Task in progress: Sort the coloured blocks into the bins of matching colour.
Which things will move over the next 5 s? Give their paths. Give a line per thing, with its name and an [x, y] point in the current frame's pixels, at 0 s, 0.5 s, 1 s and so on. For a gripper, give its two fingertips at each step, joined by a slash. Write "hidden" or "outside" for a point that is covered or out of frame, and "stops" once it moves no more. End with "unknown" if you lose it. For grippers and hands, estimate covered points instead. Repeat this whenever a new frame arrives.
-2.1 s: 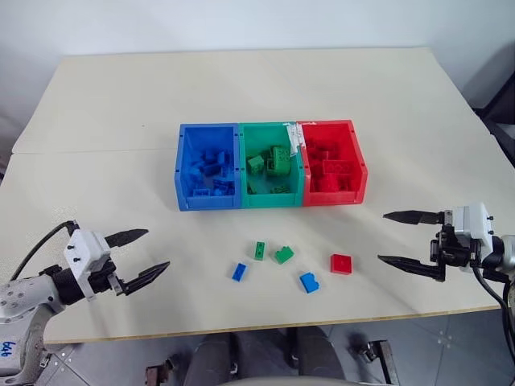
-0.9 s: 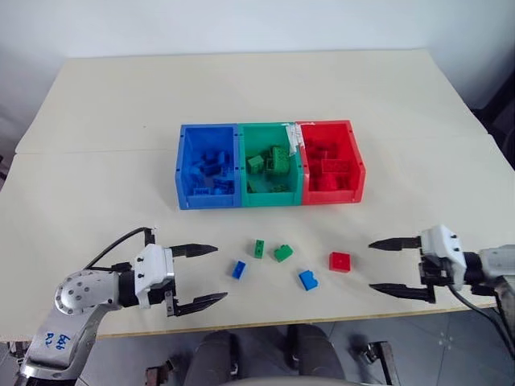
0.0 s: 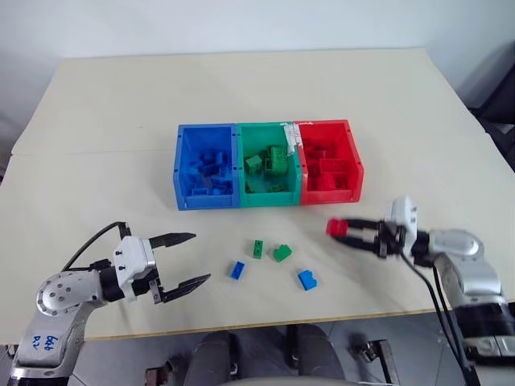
red square block: [336, 228] [336, 122] [310, 154] stops
light blue square block: [308, 281] [308, 281] [308, 281] [308, 281] [307, 279] [304, 273] [300, 266] [265, 225] [238, 206] [216, 191] [216, 191]
left gripper: [196, 235]/[211, 274] [215, 216]/[233, 255] [223, 214]/[238, 253] [219, 223]/[231, 263] [208, 230]/[219, 268] [196, 232]/[210, 271] [184, 235]/[201, 274] [186, 224]/[205, 260] [190, 217]/[211, 252] [199, 211]/[218, 245] [209, 212]/[225, 249]
right gripper: [334, 221]/[330, 235] [336, 117]/[326, 130] [365, 155]/[347, 188] [368, 197]/[360, 237] [361, 231]/[360, 272] [327, 243]/[327, 274] [293, 256]/[295, 277] [297, 216]/[295, 243] [314, 200]/[308, 233] [341, 193]/[330, 230] [372, 220]/[363, 258]

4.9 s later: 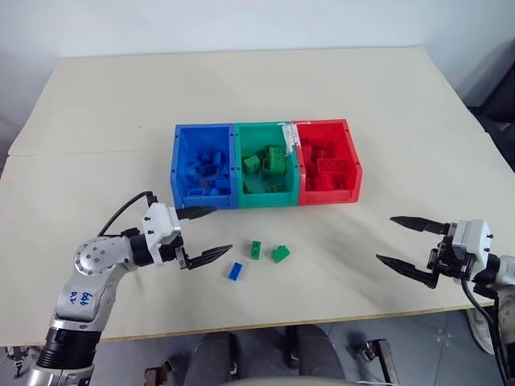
green square block: [282, 254] [282, 254] [275, 216] [267, 169] [257, 184] [256, 187] [262, 187] stops
narrow green block: [258, 250] [258, 250] [258, 250] [258, 250] [258, 250] [258, 250] [258, 250] [258, 250] [258, 250] [277, 220] [274, 206]
left gripper: [217, 208]/[233, 245] [175, 228]/[192, 264] [179, 231]/[198, 268] [178, 228]/[200, 263] [175, 227]/[199, 261] [166, 230]/[189, 263] [170, 217]/[189, 253] [248, 211]/[254, 252] [264, 233]/[266, 261] [278, 210]/[284, 229] [236, 201]/[248, 225]
right gripper: [389, 218]/[376, 255] [303, 227]/[311, 269] [282, 199]/[285, 230] [273, 158]/[269, 177] [278, 151]/[272, 173] [316, 192]/[318, 233] [358, 220]/[356, 262] [392, 242]/[386, 286] [387, 231]/[376, 276] [379, 228]/[368, 273] [368, 215]/[357, 259]

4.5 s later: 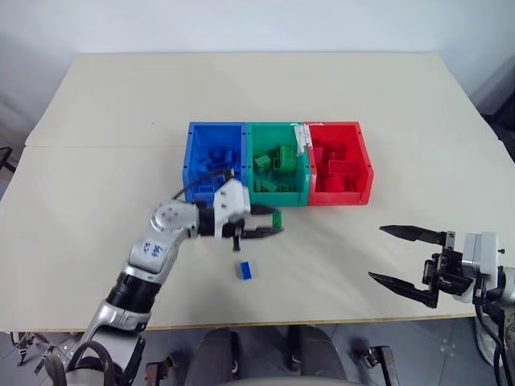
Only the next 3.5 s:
narrow green block: [277, 220] [274, 206] [272, 192] [270, 184] stops
narrow blue block: [242, 271] [242, 271] [242, 271] [242, 271] [242, 271] [242, 271] [240, 266] [221, 167]
left gripper: [278, 210]/[284, 229] [236, 201]/[248, 225] [193, 193]/[212, 222] [137, 220]/[160, 250] [158, 239]/[173, 275] [248, 251]/[253, 290] [246, 255]/[250, 277] [225, 157]/[235, 171]
right gripper: [379, 228]/[368, 273] [368, 215]/[357, 259] [358, 202]/[345, 245] [339, 204]/[336, 251] [350, 214]/[349, 257] [358, 239]/[360, 285] [353, 237]/[354, 283] [347, 192]/[337, 234]

